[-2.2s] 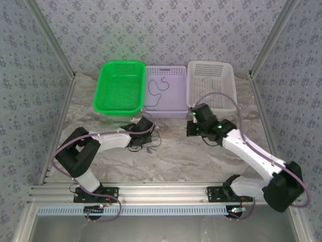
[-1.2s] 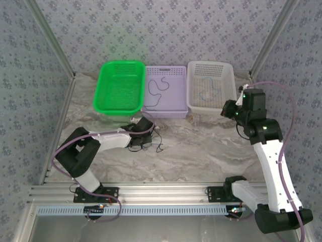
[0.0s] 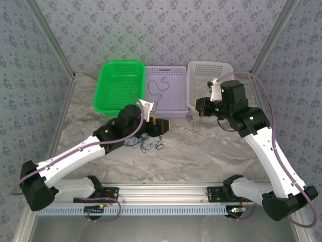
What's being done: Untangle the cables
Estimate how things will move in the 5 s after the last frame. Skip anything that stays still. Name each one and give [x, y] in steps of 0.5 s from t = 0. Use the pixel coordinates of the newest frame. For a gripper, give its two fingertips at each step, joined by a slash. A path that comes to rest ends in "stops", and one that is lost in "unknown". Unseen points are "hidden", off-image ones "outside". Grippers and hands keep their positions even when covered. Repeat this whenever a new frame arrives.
yellow cable: [191, 105] [179, 109] [176, 107] [195, 104] [200, 97] [196, 94] [183, 98] [167, 104] [154, 111] [154, 115] [154, 119]
robot's left gripper: [160, 120]/[169, 122] [170, 128]/[178, 134] [171, 130]/[171, 130] [183, 143]/[183, 143] [197, 145]/[197, 145] [187, 142]/[193, 149] [154, 121]/[166, 132] [150, 109]/[164, 122] [150, 109]/[157, 115] [153, 113]/[153, 113] [153, 114]/[153, 114]
robot's right gripper: [196, 104]/[196, 104] [186, 108]/[186, 108] [188, 105]/[188, 105] [206, 82]/[206, 82] [205, 73]/[206, 73] [203, 68]/[203, 69] [193, 77]/[193, 77] [169, 95]/[169, 95] [160, 102]/[160, 101] [158, 99]/[158, 99] [157, 98]/[157, 98]

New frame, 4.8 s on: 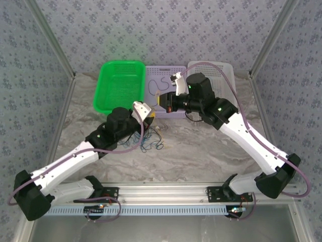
yellow cable: [154, 118] [150, 117] [136, 104] [129, 97] [123, 90] stops
black cable: [153, 142] [153, 142] [153, 142] [153, 142] [153, 142] [153, 142] [153, 142] [153, 142] [153, 141] [156, 136] [170, 125]
robot's left gripper: [153, 113]/[154, 114] [150, 111]/[150, 112] [129, 91]/[130, 91] [117, 76]/[117, 76] [116, 76]/[120, 77] [111, 80]/[120, 80] [132, 130]/[138, 130] [133, 142]/[141, 141] [135, 143]/[145, 141] [139, 139]/[139, 139] [138, 139]/[138, 138]
robot's right gripper: [158, 99]/[158, 99] [156, 96]/[161, 96] [167, 95]/[177, 94] [158, 113]/[170, 108] [153, 112]/[165, 106] [158, 114]/[170, 110] [162, 140]/[169, 138] [159, 151]/[167, 147] [159, 148]/[165, 145] [162, 142]/[162, 142] [187, 128]/[188, 128]

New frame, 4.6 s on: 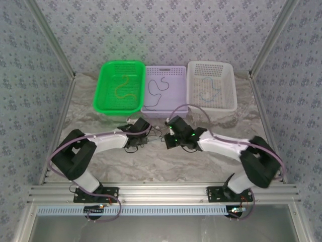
black cable: [156, 136] [175, 122] [194, 108] [206, 98] [196, 101] [187, 107] [187, 109] [187, 110] [182, 108] [173, 107] [166, 114]
robot's left gripper: [138, 139]/[139, 139] [138, 139]/[138, 138] [138, 139]/[138, 139] [137, 138]/[138, 138] [134, 124]/[145, 122] [161, 130]/[174, 129] [171, 135]/[180, 132] [174, 132]/[175, 132] [146, 128]/[146, 128] [129, 122]/[130, 122] [130, 119]/[130, 119]
robot's right gripper: [167, 139]/[167, 139] [196, 125]/[197, 125] [210, 116]/[211, 116] [222, 96]/[222, 96] [214, 97]/[214, 97] [206, 103]/[206, 103] [200, 106]/[201, 106] [206, 105]/[206, 105] [209, 101]/[210, 101] [219, 101]/[219, 101] [203, 108]/[203, 108]

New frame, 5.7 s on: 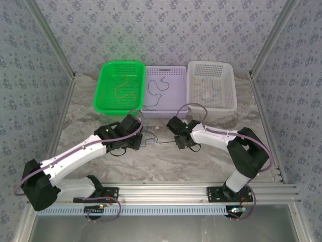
black cable: [162, 142] [163, 143] [163, 145] [163, 147] [164, 148] [167, 145] [182, 123] [204, 97] [211, 92] [203, 91] [185, 90]
robot's left gripper: [136, 140]/[137, 140] [135, 139]/[135, 139] [135, 140]/[135, 141] [135, 143]/[136, 143] [136, 143]/[137, 143] [137, 143]/[137, 143] [149, 149]/[149, 149] [164, 152]/[164, 152] [164, 147]/[165, 147] [162, 143]/[162, 143] [153, 110]/[154, 111]
robot's right gripper: [183, 143]/[189, 141] [182, 129]/[191, 129] [178, 139]/[184, 141] [180, 142]/[185, 145] [181, 144]/[185, 146] [185, 145]/[185, 145] [219, 76]/[220, 76] [243, 53]/[243, 53] [263, 47]/[263, 47] [228, 43]/[228, 44] [187, 54]/[187, 54]

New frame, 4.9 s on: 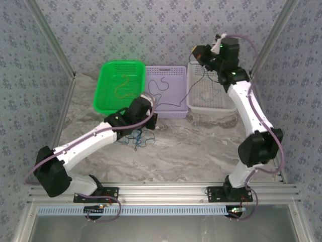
black cable: [186, 90] [177, 91] [169, 92] [167, 95] stops
blue cable: [138, 139] [138, 139] [138, 139] [138, 139] [138, 139] [138, 139] [138, 138] [140, 125] [150, 126] [156, 130] [162, 128]
black cable: [132, 140] [132, 140] [132, 140] [132, 140] [132, 140] [132, 140] [132, 139] [132, 134] [141, 137] [146, 139] [148, 140]
robot's left gripper: [155, 117]/[155, 117] [153, 101]/[154, 101] [152, 102]/[159, 102] [148, 97]/[154, 97] [128, 115]/[136, 114] [114, 139]/[123, 137] [124, 134]/[124, 134] [136, 106]/[136, 106] [148, 112]/[149, 112] [156, 114]/[157, 114] [161, 115]/[162, 115]
robot's right gripper: [193, 50]/[193, 50] [173, 56]/[173, 56] [168, 67]/[173, 71] [172, 67]/[178, 70] [169, 109]/[176, 110] [155, 139]/[163, 138] [155, 139]/[162, 138] [163, 125]/[170, 125] [164, 113]/[171, 116] [163, 120]/[167, 126] [168, 118]/[168, 118]

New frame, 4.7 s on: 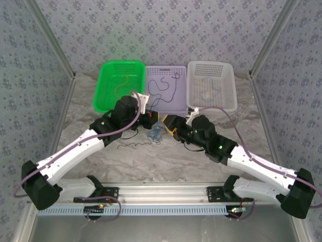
blue cable: [156, 131] [165, 126] [176, 127] [182, 131] [184, 131] [185, 129] [186, 127] [198, 118] [214, 106] [218, 99] [211, 107]
black cable: [147, 140] [148, 140] [148, 140] [147, 139] [142, 138] [138, 138] [139, 138] [137, 139] [133, 139] stops
robot's left gripper: [158, 114]/[159, 114] [160, 116]/[163, 117] [148, 127]/[158, 127] [148, 139]/[154, 140] [143, 135]/[144, 135] [130, 134]/[131, 134] [134, 133]/[142, 132] [140, 132]/[142, 132] [130, 131]/[131, 131] [128, 133]/[129, 133] [127, 116]/[140, 116]
robot's right gripper: [163, 119]/[166, 125] [172, 117]/[172, 117] [194, 118]/[194, 119] [201, 127]/[201, 127] [210, 125]/[210, 126] [211, 122]/[211, 123] [211, 118]/[211, 119] [211, 119]/[211, 120] [227, 103]/[227, 103] [237, 83]/[237, 83] [227, 85]/[227, 85]

